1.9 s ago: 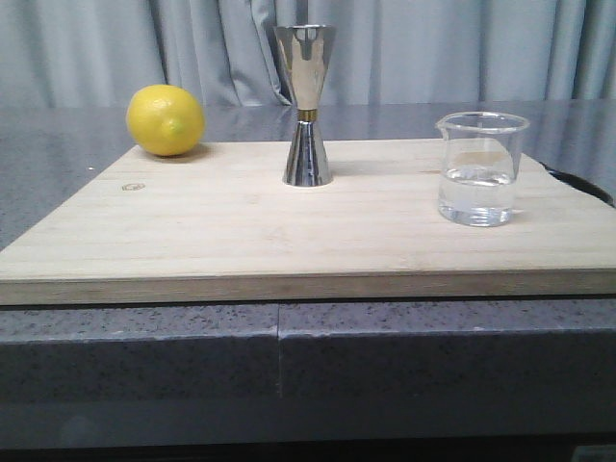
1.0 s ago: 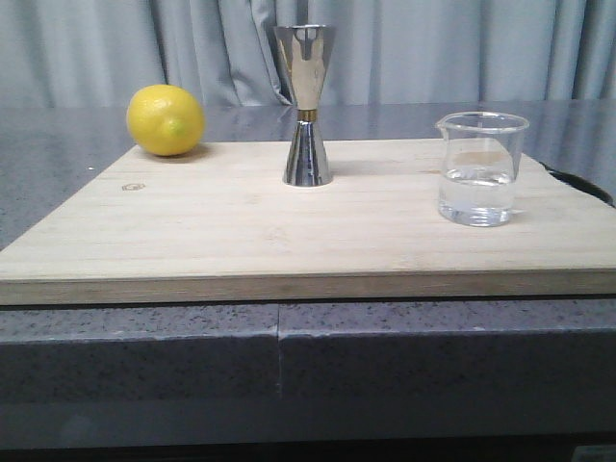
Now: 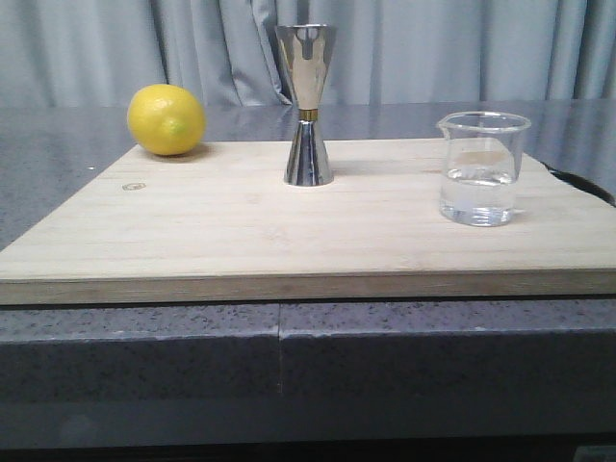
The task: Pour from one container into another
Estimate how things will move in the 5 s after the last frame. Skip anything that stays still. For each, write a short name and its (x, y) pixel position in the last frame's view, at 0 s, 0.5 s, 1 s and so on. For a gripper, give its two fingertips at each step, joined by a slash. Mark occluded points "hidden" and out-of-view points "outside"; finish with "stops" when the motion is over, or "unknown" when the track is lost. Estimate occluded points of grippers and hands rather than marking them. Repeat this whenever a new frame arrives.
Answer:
robot's left gripper: outside outside outside outside outside outside outside (113, 27)/(122, 10) (199, 80)/(213, 80) (292, 92)/(309, 97) (332, 90)/(348, 95)

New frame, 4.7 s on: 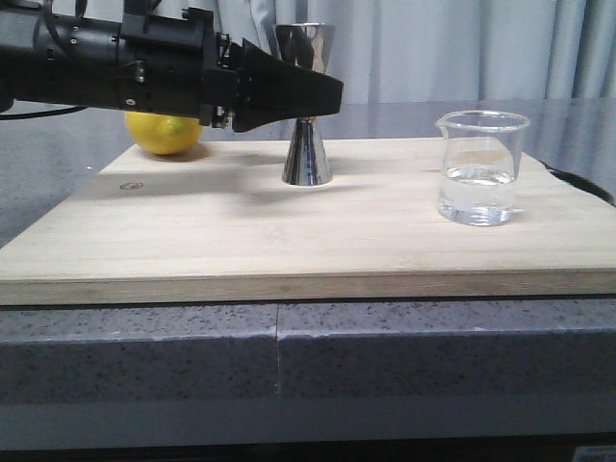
steel double-cone jigger: (307, 105) (309, 96) (311, 88) stops
robot's left gripper: (320, 93)/(338, 99) (334, 91)/(345, 95) (338, 69)/(347, 72) stops
robot's right gripper: outside outside outside outside outside outside (522, 49)/(596, 44) (498, 119)/(572, 107) (497, 118)/(572, 109) (496, 120)/(571, 111) (459, 154)/(532, 141)

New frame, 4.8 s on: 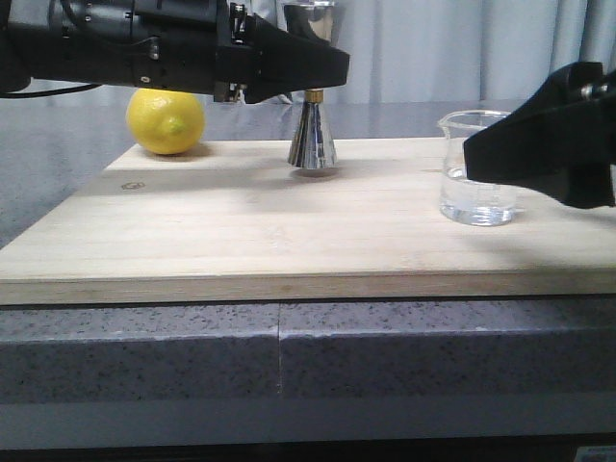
small glass beaker: (479, 168) (483, 168) (486, 168) (489, 168) (491, 95) hidden hidden (391, 0) hidden hidden hidden
robot's right gripper: (478, 150)/(552, 137) (440, 161)/(512, 146) (422, 179)/(492, 161) (432, 176)/(477, 164) (437, 120)/(484, 111) outside outside (367, 0)/outside (354, 4)/outside outside outside

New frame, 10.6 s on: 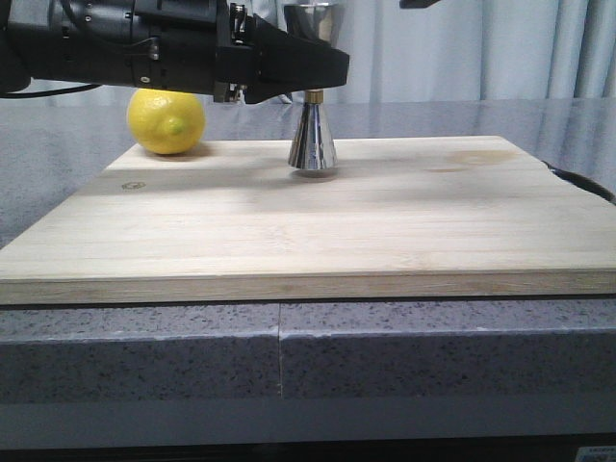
small glass beaker: hidden hidden hidden (515, 62) (481, 119) (480, 132) (472, 131) stops
robot's right gripper: outside outside outside (474, 83)/(512, 71) (440, 135)/(471, 125) (443, 144)/(471, 136) (429, 147)/(461, 134) (460, 122)/(511, 116) (507, 39)/(566, 54) outside outside

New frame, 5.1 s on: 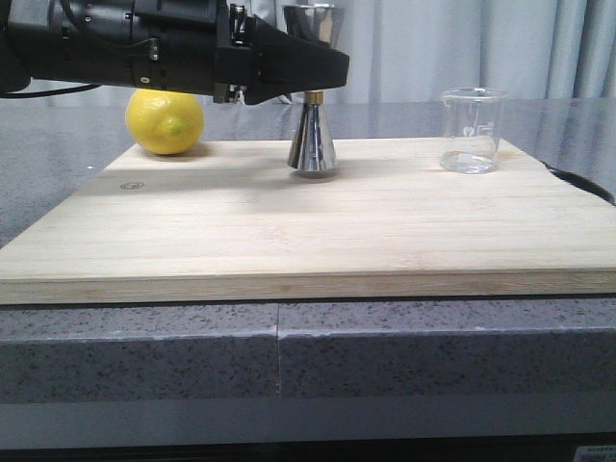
steel double-cone jigger: (313, 88) (313, 88) (313, 88) (314, 88) (313, 89) (313, 90) (310, 95) (311, 103) stops
robot's left gripper: (338, 67)/(348, 70) (338, 67)/(348, 70) (338, 67)/(348, 70) (338, 67)/(348, 70) (338, 67)/(348, 70) (338, 67)/(348, 70) (336, 81)/(346, 85) (339, 99)/(348, 103) (339, 98)/(349, 102) (326, 113)/(343, 124) (214, 3)/(233, 19)

